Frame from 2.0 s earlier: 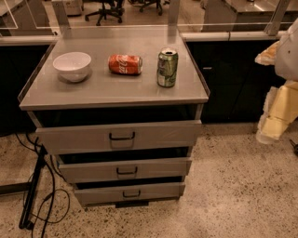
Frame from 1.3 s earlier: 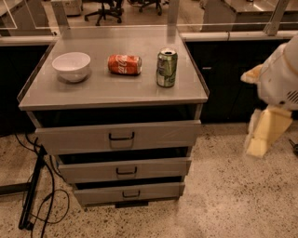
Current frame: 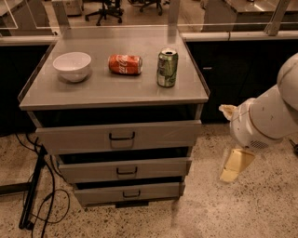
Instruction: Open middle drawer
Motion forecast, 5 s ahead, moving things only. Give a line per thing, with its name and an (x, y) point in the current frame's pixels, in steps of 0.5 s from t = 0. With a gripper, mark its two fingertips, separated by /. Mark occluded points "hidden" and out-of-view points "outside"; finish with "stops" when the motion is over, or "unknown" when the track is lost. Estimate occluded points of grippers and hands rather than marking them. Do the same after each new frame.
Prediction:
robot gripper: (220, 108)/(224, 181) (207, 124)/(210, 194) (192, 144)/(195, 209) (186, 149)/(188, 211) (179, 151)/(180, 210) (170, 154)/(170, 209) (164, 159)/(163, 210) (159, 158)/(156, 205) (158, 155)/(154, 200) (156, 154)/(152, 193) (155, 156)/(150, 188)

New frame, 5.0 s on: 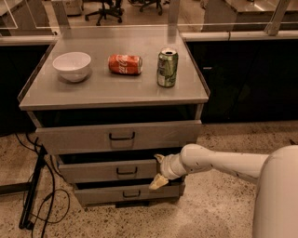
gray drawer with black handle: (125, 165) (125, 168) (125, 171) (125, 174) (125, 175) (125, 175) (125, 175) (125, 175) (125, 175) (125, 178) (125, 180)
robot gripper: (155, 156)/(150, 188) (153, 160)/(151, 176) (153, 164)/(151, 175) (153, 169)/(152, 179) (153, 169)/(151, 182) (153, 166)/(151, 185) (154, 164)/(150, 189) (156, 159)/(152, 194) (152, 171)/(150, 182) (155, 176)/(155, 183) (159, 185)/(159, 191)

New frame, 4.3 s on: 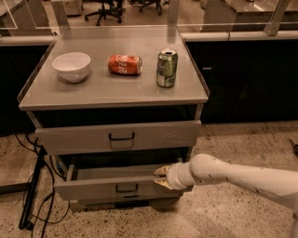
gray drawer with black handle: (125, 178) (125, 179) (125, 181) (125, 182) stops
robot gripper: (154, 173)/(154, 181) (158, 182)/(158, 188) (161, 192)/(161, 196) (165, 193)/(164, 204) (167, 178)/(163, 213) (169, 168)/(162, 218) (168, 167)/(161, 216) (167, 166)/(160, 215) (164, 170)/(157, 208) (162, 178)/(158, 202) (160, 185)/(158, 197)

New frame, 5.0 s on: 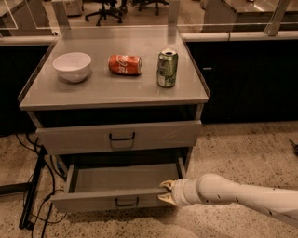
robot gripper: (160, 185)/(158, 197) (160, 187)/(158, 198) (160, 189)/(159, 199) (160, 190)/(159, 200) (164, 180)/(160, 209) (167, 172)/(160, 216) (164, 185)/(160, 210) (166, 203)/(165, 213) (169, 212)/(169, 218) (172, 215)/(172, 225) (175, 218)/(175, 231)

